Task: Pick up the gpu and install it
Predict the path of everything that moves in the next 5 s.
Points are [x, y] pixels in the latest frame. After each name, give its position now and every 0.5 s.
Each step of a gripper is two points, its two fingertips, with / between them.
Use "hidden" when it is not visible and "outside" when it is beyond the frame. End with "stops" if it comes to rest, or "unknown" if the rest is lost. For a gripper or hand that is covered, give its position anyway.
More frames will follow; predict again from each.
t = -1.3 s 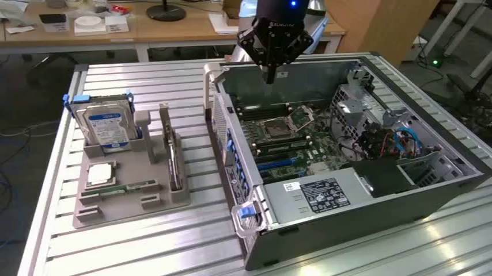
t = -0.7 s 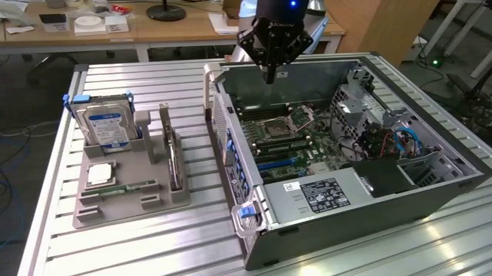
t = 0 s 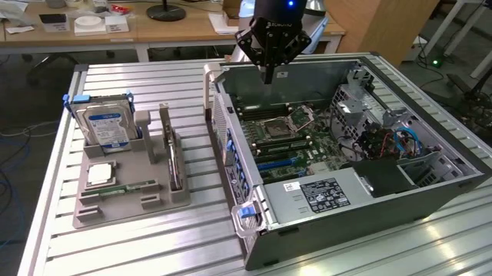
gripper: [266, 81]/[265, 81] [264, 81]/[264, 81] [263, 81]/[263, 81] [262, 81]/[261, 81] [260, 82]/[260, 82] [260, 82]/[260, 82] [259, 82]/[259, 82] [257, 82]/[256, 82] stops

